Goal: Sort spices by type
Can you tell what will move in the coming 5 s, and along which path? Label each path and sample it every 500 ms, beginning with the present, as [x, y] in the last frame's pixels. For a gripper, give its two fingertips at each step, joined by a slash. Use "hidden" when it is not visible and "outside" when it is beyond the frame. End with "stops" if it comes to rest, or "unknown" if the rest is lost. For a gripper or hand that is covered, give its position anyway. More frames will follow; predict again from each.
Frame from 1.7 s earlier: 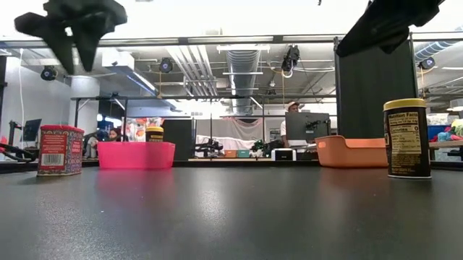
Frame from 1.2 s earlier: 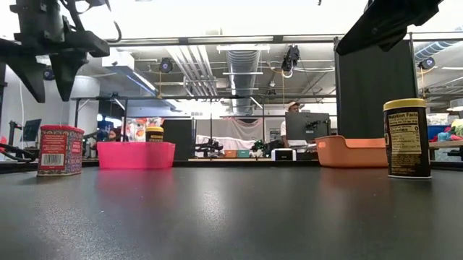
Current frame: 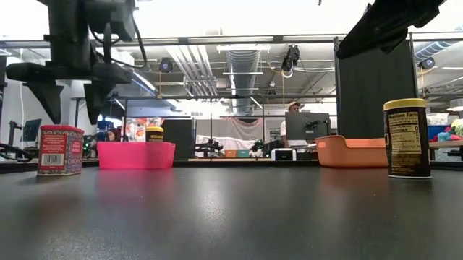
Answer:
red patterned spice tin: [61, 150] [61, 150] [61, 150] [62, 150] [81, 138] [136, 69] [197, 48] [248, 38] [282, 19] [293, 8] [320, 6]
left gripper: [57, 125]/[93, 125] [53, 129]/[89, 131] [49, 136]/[85, 139] [49, 146]/[81, 152] [70, 136]/[95, 141] [125, 68]/[145, 68] [182, 54]/[200, 52] [234, 44]/[251, 39] outside outside outside
right gripper: [336, 55]/[341, 59] [339, 60]/[344, 63] [342, 63]/[346, 67] [342, 64]/[346, 68] [341, 64]/[346, 68] [356, 58]/[360, 63] [383, 28]/[387, 30] outside outside outside outside

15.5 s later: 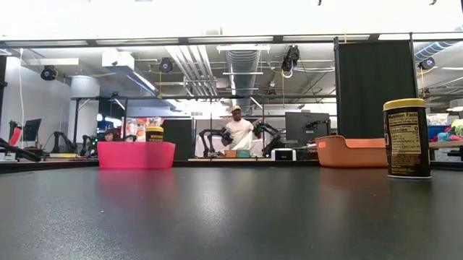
left gripper: outside [405, 49]/[445, 42] [409, 52]/[450, 40] [383, 30]/[415, 12] [380, 64]/[415, 44] [377, 97]/[416, 77] [376, 111]/[416, 91] [376, 112]/[415, 92] [376, 113]/[414, 94] [382, 119]/[421, 105] [389, 128]/[431, 118]

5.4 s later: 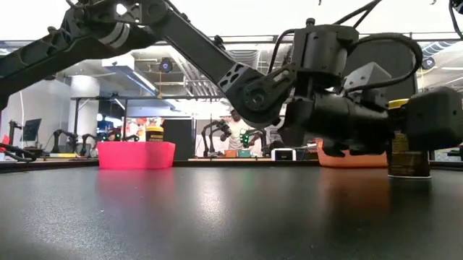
black spice canister with yellow lid: [408, 138] [393, 103] [316, 40] [201, 19] [144, 15] [135, 26] [133, 27] [133, 25] [144, 24] [151, 22] [153, 22]
left gripper: [394, 134]/[438, 129] [384, 97]/[415, 92] [309, 34]/[332, 27] [195, 14]/[216, 7] [138, 16]/[159, 10] [130, 30]/[152, 23] [134, 32]/[147, 21] [154, 26]/[145, 12] [165, 25]/[158, 10] [172, 23]/[165, 8] [172, 27]/[166, 11]
right gripper: outside outside outside outside outside [195, 2]/[211, 15] [168, 3]/[182, 14] [152, 0]/[163, 13] [144, 0]/[154, 12] stops

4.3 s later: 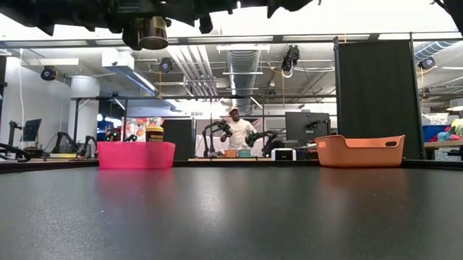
black spice canister with yellow lid: [150, 22] [153, 22] [154, 23] [154, 24] [170, 30] [191, 37] [204, 42] [217, 47] [217, 50] [219, 55] [218, 54]
left gripper: [171, 23]/[164, 8] [174, 22]/[167, 7] [170, 36]/[163, 17] [167, 49]/[160, 26] [163, 56]/[157, 35] [166, 55]/[162, 37] [178, 48]/[180, 31] [190, 42]/[198, 25] [203, 42]/[211, 25] [202, 46]/[211, 32] [201, 47]/[210, 29]
right gripper: [143, 1]/[153, 12] [143, 2]/[150, 12] [144, 3]/[151, 12] [144, 5]/[151, 13] [160, 15]/[167, 22] [182, 27]/[188, 33] [196, 34]/[201, 40] [211, 40]/[213, 46] [210, 43]/[213, 48] stops

